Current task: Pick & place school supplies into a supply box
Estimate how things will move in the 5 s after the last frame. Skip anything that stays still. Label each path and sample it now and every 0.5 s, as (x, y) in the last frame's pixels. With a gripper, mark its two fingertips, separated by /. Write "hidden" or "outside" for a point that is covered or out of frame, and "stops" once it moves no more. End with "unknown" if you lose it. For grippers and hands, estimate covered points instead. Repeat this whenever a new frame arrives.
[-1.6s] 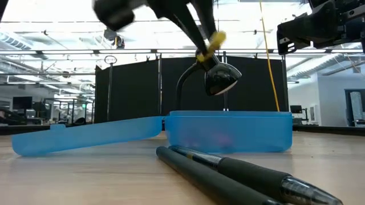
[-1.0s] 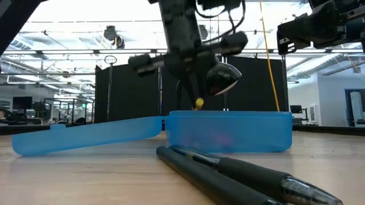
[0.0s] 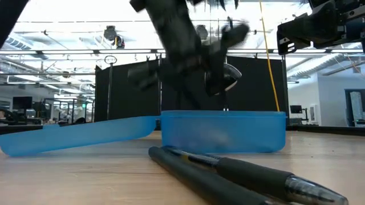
robot's left gripper: (206, 111)/(227, 101) outside outside (82, 9)/(81, 9) (81, 60)/(80, 59) (86, 64)/(85, 64) (86, 65)/(85, 65) (85, 69)/(84, 69) stops
robot's right gripper: (277, 23)/(277, 23) (277, 26)/(277, 26) (277, 26)/(277, 26) (272, 30)/(272, 30) outside outside (213, 86)/(213, 86) outside (156, 19)/(160, 23) (181, 93)/(220, 116) (221, 161)/(246, 162)

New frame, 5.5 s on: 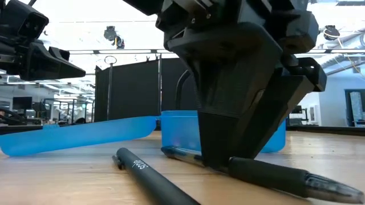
blue plastic supply box with hinged lid: (158, 133) (158, 133) (158, 133) (158, 133) (158, 133) (158, 133) (158, 133) (160, 134) (168, 135) stops
clear pen with black rubber grip: (262, 174) (284, 167) (285, 166) (277, 119) hidden (197, 66) hidden hidden hidden hidden hidden
robot's right gripper: (259, 196)/(275, 189) outside outside (335, 101)/(336, 105) outside (192, 49)/(195, 50) (214, 110)/(217, 111) (229, 133)/(233, 135) (216, 129)/(233, 136) (204, 107)/(218, 114) (226, 35)/(228, 38)

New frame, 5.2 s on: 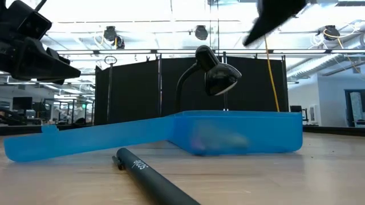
blue plastic supply box with hinged lid: (168, 135) (168, 135) (168, 135) (168, 135) (168, 135) (168, 134) (169, 134) (174, 133) (179, 132) stops
robot's left gripper: (79, 70)/(78, 70) (79, 71)/(78, 69) (80, 79)/(79, 78) (69, 76)/(67, 75) (22, 69)/(16, 67) (12, 162)/(5, 163) (59, 166)/(56, 167) (84, 166)/(82, 167) (46, 127)/(43, 127) outside outside
robot's right gripper: (242, 41)/(242, 41) (259, 89)/(259, 89) (315, 63)/(315, 63) (311, 81)/(311, 81) (296, 108)/(296, 108) (296, 111)/(296, 111) (298, 107)/(298, 107) (299, 108)/(299, 108) (297, 100)/(297, 100) (308, 28)/(308, 28) outside

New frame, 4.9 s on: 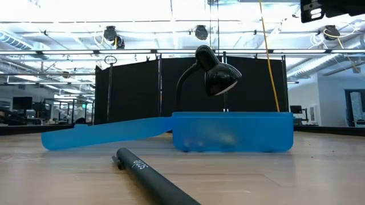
black pen with white logo: (154, 180) (154, 180) (154, 180) (154, 180) (155, 180) (159, 180) (161, 180) (145, 150) (124, 90) hidden (241, 120)
robot's left gripper: outside outside (105, 5)/(105, 5) (147, 31)/(145, 30) (168, 69)/(118, 69) (187, 94)/(111, 105) (190, 166)/(118, 190) (150, 188)/(142, 191) (163, 38)/(157, 38) (184, 22)/(183, 23) (194, 56)/(194, 56)
robot's right gripper: outside outside (296, 10)/(296, 10) (288, 20)/(288, 20) (288, 21)/(288, 21) (287, 24)/(287, 24) (285, 31)/(285, 31) (285, 33)/(285, 33) stops

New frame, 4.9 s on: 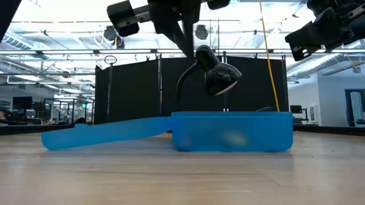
black pen with white logo: (241, 120) (241, 120) (241, 120) (241, 120) (241, 120) (241, 120) (241, 120) (241, 119) (240, 117) (235, 104) (212, 80)
robot's left gripper: (192, 55)/(192, 55) outside outside (138, 18)/(137, 18) (128, 46)/(127, 45) (128, 47)/(127, 46) (127, 48)/(127, 47) (127, 50)/(126, 49) (127, 51)/(126, 50) (126, 56)/(125, 54) (126, 56)/(125, 55)
robot's right gripper: (285, 35)/(285, 35) (285, 51)/(285, 51) (275, 45)/(275, 45) (266, 69)/(266, 69) (249, 70)/(235, 73) (244, 108)/(228, 108) (246, 115)/(231, 116) (243, 121)/(229, 122) (236, 123)/(234, 123) (234, 103)/(233, 103) (212, 62)/(213, 63)

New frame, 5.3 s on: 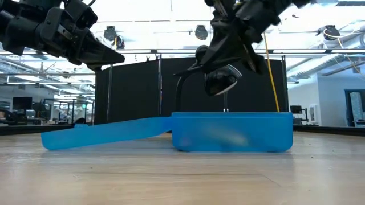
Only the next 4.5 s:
robot's left gripper: (125, 57)/(124, 56) (120, 72)/(119, 71) (119, 75)/(118, 74) (117, 79)/(116, 78) (116, 82)/(114, 82) (114, 82)/(113, 82) (116, 73)/(115, 72) (101, 2)/(101, 2) outside (74, 18)/(74, 18)
robot's right gripper: (202, 66)/(203, 68) (213, 62)/(214, 64) (218, 83)/(220, 84) (200, 119)/(202, 120) (194, 126)/(198, 128) (186, 121)/(195, 125) (190, 17)/(192, 21) outside (276, 24)/(276, 24) (278, 31)/(278, 31)

